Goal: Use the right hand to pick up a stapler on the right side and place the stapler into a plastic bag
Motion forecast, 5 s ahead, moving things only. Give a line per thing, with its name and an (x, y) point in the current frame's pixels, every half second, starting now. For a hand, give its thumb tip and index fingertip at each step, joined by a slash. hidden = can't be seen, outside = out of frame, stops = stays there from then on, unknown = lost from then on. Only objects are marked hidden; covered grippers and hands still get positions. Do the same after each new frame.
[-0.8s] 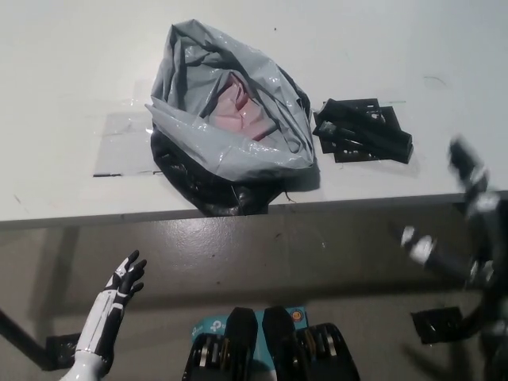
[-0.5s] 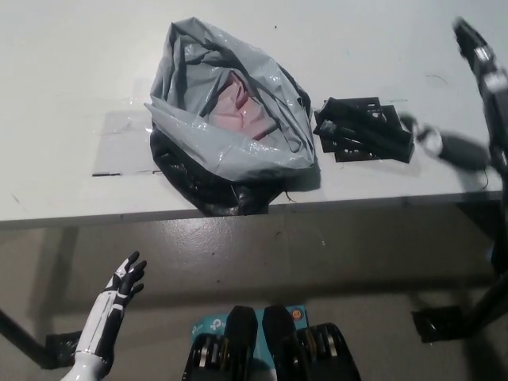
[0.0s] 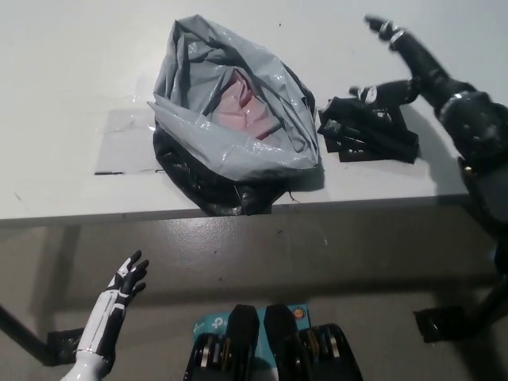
black stapler: (367, 131) (367, 131) (368, 130) (369, 126) (356, 56) (296, 4) (244, 49) (227, 100) (234, 110) (237, 115) (237, 115)
left hand: (130, 260)/(141, 252) (133, 253)/(144, 244) (134, 252)/(144, 242) (134, 253)/(144, 243) (134, 253)/(145, 244) (134, 254)/(144, 245) (134, 254)/(144, 245) (135, 253)/(146, 243) (136, 252)/(147, 242) (136, 253)/(147, 244) (138, 247)/(148, 238)
right hand: (351, 90)/(366, 18) (344, 139)/(351, 78) (351, 140)/(366, 98) (352, 127)/(371, 98) (339, 53)/(362, 39) (281, 3)/(305, 0) (228, 48)/(244, 27) (214, 101)/(223, 62) (206, 99)/(214, 43) (178, 74)/(194, 10) (228, 15)/(274, 0)

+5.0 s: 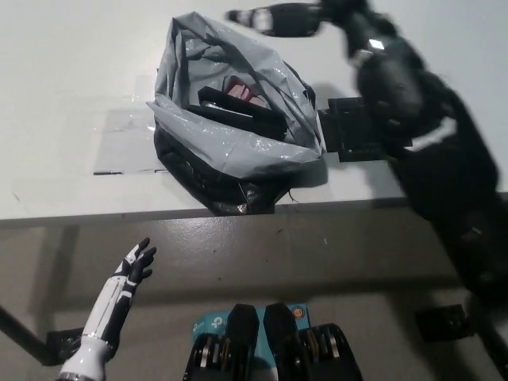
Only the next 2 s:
left hand: (138, 247)/(148, 238) (142, 229)/(152, 221) (149, 238)/(159, 230) (154, 249)/(165, 241) (156, 260)/(167, 252)
right hand: (228, 15)/(274, 0) (367, 128)/(399, 4) (365, 220)/(396, 126) (362, 294)/(394, 226) (358, 298)/(396, 236)

